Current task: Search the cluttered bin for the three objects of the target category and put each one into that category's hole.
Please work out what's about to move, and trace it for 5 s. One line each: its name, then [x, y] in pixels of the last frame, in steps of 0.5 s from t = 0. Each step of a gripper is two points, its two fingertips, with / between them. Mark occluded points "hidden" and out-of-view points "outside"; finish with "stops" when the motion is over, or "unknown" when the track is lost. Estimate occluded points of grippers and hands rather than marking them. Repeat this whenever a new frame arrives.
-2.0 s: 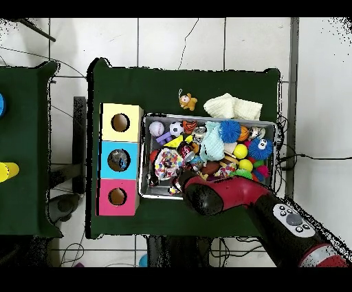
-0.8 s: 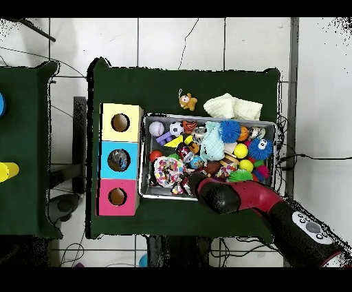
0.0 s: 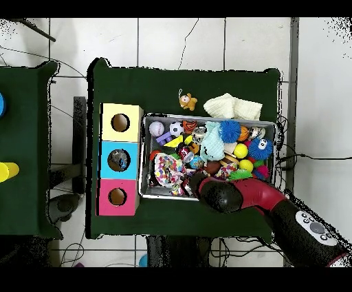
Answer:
polka-dot cloth: [169, 169] [168, 167] [172, 170] [176, 171] [184, 169] [193, 162] [198, 162] [201, 162] [202, 162] [203, 163] [204, 160]
gripper: [184, 176]/[184, 176] [185, 172]/[185, 172] [190, 174]/[190, 174] [197, 173]/[197, 173] [203, 170]/[203, 170] [212, 164]/[212, 164] [219, 160]/[219, 160] [224, 158]/[224, 158] [223, 161]/[230, 154] [224, 162]/[231, 154] [231, 166]/[237, 157]

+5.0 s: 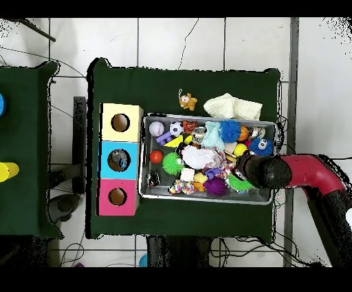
polka-dot cloth: [205, 160] [205, 160] [205, 160] [205, 160] [205, 160] [205, 160] [204, 160] [202, 160] [201, 166] [198, 169] [189, 179]
light blue cloth: [212, 142] [212, 142] [212, 142] [212, 142] [212, 142] [212, 142] [212, 141] [212, 141] [210, 141] [205, 139] [188, 141]
green spiky ball: [240, 180] [241, 180] [242, 183] [245, 185] [246, 184] [246, 184] [243, 185] [238, 186] [240, 182] [241, 172] [245, 169]
green spiky ball with eyes: [173, 164] [173, 164] [173, 164] [173, 164] [173, 164] [173, 164] [173, 164] [173, 164] [172, 164] [171, 165] [166, 172]
yellow smiley ball: [240, 151] [240, 151] [240, 151] [240, 151] [240, 151] [240, 151] [240, 151] [240, 151] [240, 149] [240, 145] [223, 148]
yellow ball: hidden hidden hidden [246, 166] [246, 166] [246, 166] [243, 166] [238, 165] [232, 160] [228, 153] [231, 154]
blue spiky ball: [230, 131] [230, 131] [230, 131] [230, 131] [230, 131] [230, 131] [230, 131] [230, 131] [229, 130] [227, 129] [222, 131]
wooden cube: [229, 148] [229, 148] [229, 148] [229, 148] [229, 148] [229, 148] [229, 148] [229, 148] [227, 146] [223, 141] [211, 139]
gripper: [234, 166]/[240, 157] [243, 165]/[247, 156] [246, 173]/[250, 164] [256, 174]/[259, 165] [257, 176]/[260, 167] [254, 175]/[258, 166] [250, 175]/[256, 168] [239, 174]/[245, 168] [232, 169]/[238, 163] [223, 152]/[230, 145] [200, 154]/[207, 147]

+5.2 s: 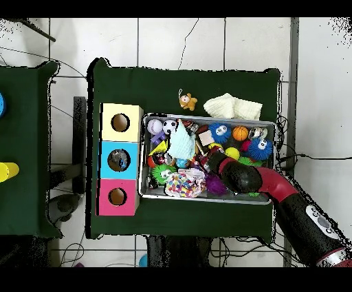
polka-dot cloth: [186, 183] [186, 183] [184, 183] [183, 186] [177, 194] [174, 194] [173, 194] [173, 194] [173, 194] [174, 194] [176, 194]
gripper: [197, 154]/[203, 147] [195, 155]/[201, 147] [194, 159]/[200, 151] [187, 166]/[194, 158] [166, 184]/[172, 176] [151, 186]/[157, 178] [148, 186]/[154, 178] [149, 183]/[155, 174] [150, 182]/[156, 174] [153, 182]/[158, 173] [158, 183]/[164, 175]

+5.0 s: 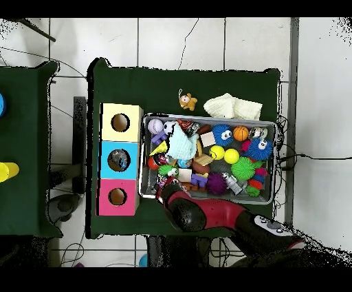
gripper: [158, 183]/[164, 175] [160, 184]/[165, 176] [160, 184]/[165, 176] [166, 178]/[173, 170] [171, 166]/[178, 159] [164, 158]/[172, 151] [156, 156]/[164, 148] [152, 158]/[160, 150] [152, 155]/[159, 148] [160, 155]/[168, 147] [170, 155]/[178, 148]

